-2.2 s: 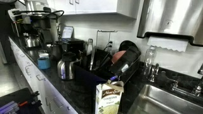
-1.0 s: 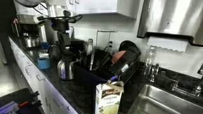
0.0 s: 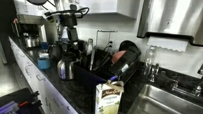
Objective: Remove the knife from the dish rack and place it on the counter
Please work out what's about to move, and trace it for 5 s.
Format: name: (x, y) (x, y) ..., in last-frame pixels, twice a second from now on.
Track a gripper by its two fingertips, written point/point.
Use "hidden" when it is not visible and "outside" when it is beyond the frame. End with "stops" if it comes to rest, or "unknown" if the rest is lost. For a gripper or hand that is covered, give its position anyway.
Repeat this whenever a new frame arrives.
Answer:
gripper: (76, 49)/(73, 46) (77, 51)/(78, 49) (86, 52)/(89, 49) (87, 53)/(90, 49) (86, 53)/(91, 49) (86, 55)/(92, 51) (92, 54)/(98, 51) (92, 53)/(99, 52) (89, 54)/(97, 54) (91, 55)/(98, 55) (92, 55)/(100, 55)

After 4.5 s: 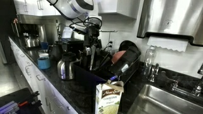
gripper: (91, 55)/(98, 55) (92, 55)/(100, 55) (94, 54)/(102, 55) (91, 54)/(99, 55) (89, 54)/(98, 55) (89, 53)/(99, 53) (89, 53)/(99, 53) (91, 55)/(98, 55) (94, 56)/(96, 56) stops

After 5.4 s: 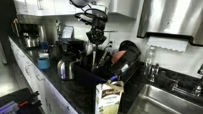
silver knife: (94, 59) (94, 55) (96, 49) (99, 41) (99, 32) (88, 32) (74, 35) (62, 39) (55, 42) (52, 44) (52, 48)
gripper: (95, 52)/(95, 52) (95, 47)/(96, 47) (97, 39)/(97, 39) (99, 28)/(100, 28) (99, 18)/(100, 18) (86, 14)/(86, 14) (73, 23)/(73, 23) (62, 27)/(63, 27) (55, 33)/(55, 33) (56, 36)/(56, 36) (63, 44)/(63, 44)

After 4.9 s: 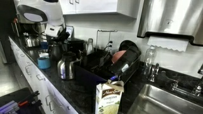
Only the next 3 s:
gripper: (63, 43)/(63, 43) (59, 49)/(60, 49) (57, 54)/(58, 54) (56, 57)/(57, 57) (56, 61)/(56, 61) (55, 61)/(57, 61) (53, 60)/(61, 60)

